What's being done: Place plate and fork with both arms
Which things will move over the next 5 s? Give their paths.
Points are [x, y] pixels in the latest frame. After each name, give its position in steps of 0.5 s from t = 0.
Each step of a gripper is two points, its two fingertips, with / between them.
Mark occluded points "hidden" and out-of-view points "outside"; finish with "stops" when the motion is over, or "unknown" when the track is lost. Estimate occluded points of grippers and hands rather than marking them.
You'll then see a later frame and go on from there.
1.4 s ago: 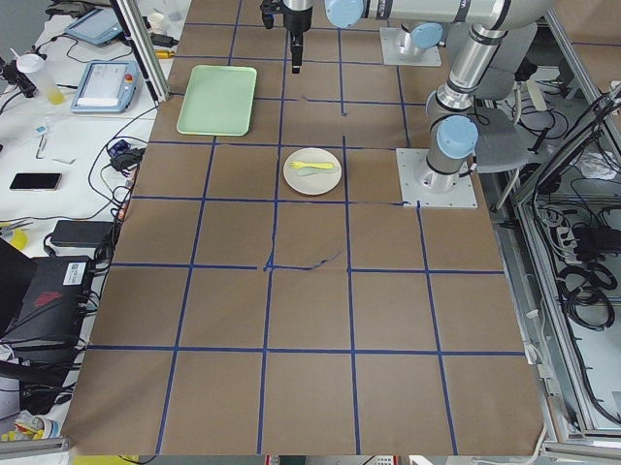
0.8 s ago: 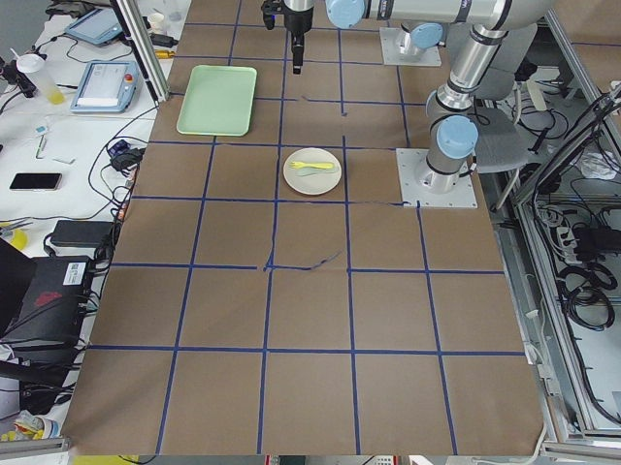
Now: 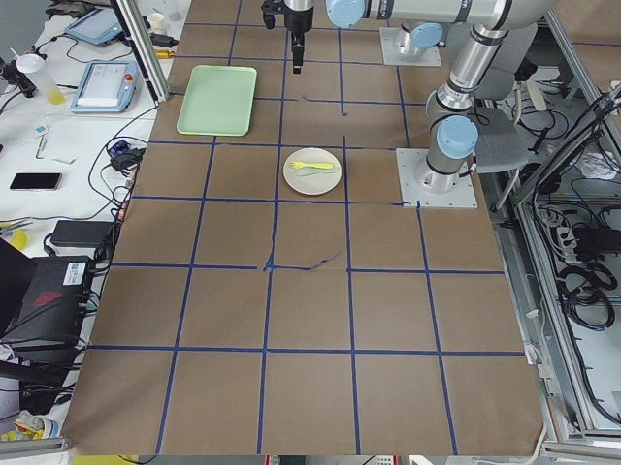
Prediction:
cream round plate: [312, 171] [312, 171] [312, 171] [312, 171] [312, 171] [312, 171] [313, 171] [312, 171] [296, 158] [279, 146] [260, 130]
yellow fork: [311, 166] [311, 166] [311, 166] [311, 166] [311, 166] [311, 166] [312, 166] [312, 166] [296, 154] [280, 142] hidden
robot's left gripper: [297, 75]/[295, 56] [296, 76]/[295, 56] [295, 77]/[294, 57] [303, 121]/[301, 100] [310, 171]/[307, 149] [321, 195]/[317, 174] [324, 202]/[321, 189] [321, 199]/[321, 197] [311, 193]/[311, 191] [288, 172]/[288, 170] [255, 145]/[255, 144]

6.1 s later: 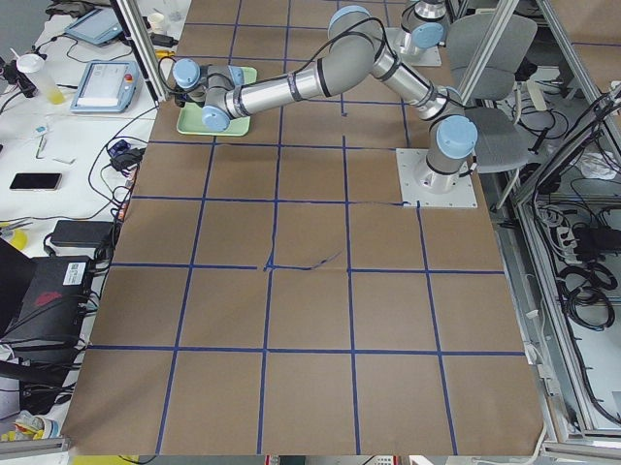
robot's left gripper: [215, 114]/[215, 113] [214, 116]/[214, 115] [214, 118]/[215, 102] [229, 107]/[229, 84] [265, 84]/[263, 64] [291, 80]/[285, 61] [296, 82]/[295, 63] [294, 81]/[295, 63] [294, 87]/[294, 68] [294, 93]/[294, 75] [295, 93]/[295, 75]
robot's right gripper: outside outside outside outside outside outside outside outside [261, 23]/[258, 10] [229, 58]/[229, 45] [215, 77]/[216, 65]

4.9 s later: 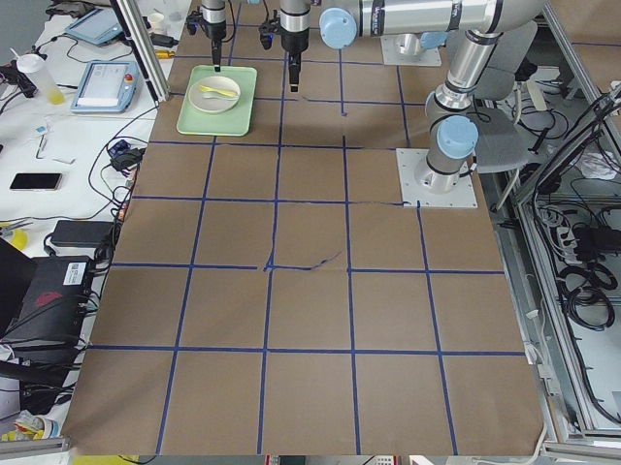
yellow fork: [217, 91] [217, 91] [217, 91] [217, 91] [217, 91] [216, 91] [215, 92] [214, 84] [214, 71] [219, 69] [224, 72]
robot's right gripper: [217, 75]/[218, 62] [215, 80]/[217, 71] [220, 92]/[221, 83] [223, 98]/[224, 90] [225, 98]/[226, 92] [227, 98]/[227, 95] [227, 99]/[227, 96] [225, 91]/[225, 89] [224, 72]/[224, 71] [229, 75]/[229, 74] [234, 76]/[235, 75]

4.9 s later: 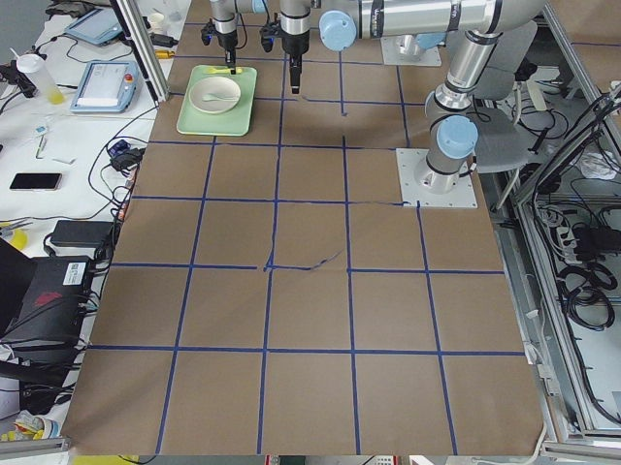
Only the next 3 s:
robot's left gripper: [296, 95]/[296, 77] [296, 95]/[296, 76] [296, 95]/[296, 76] [296, 94]/[296, 76] [296, 92]/[296, 73] [292, 83]/[292, 64] [293, 81]/[293, 62]
robot's right gripper: [234, 76]/[234, 75] [231, 75]/[233, 67] [239, 56]/[240, 43] [266, 21]/[265, 8] outside outside outside

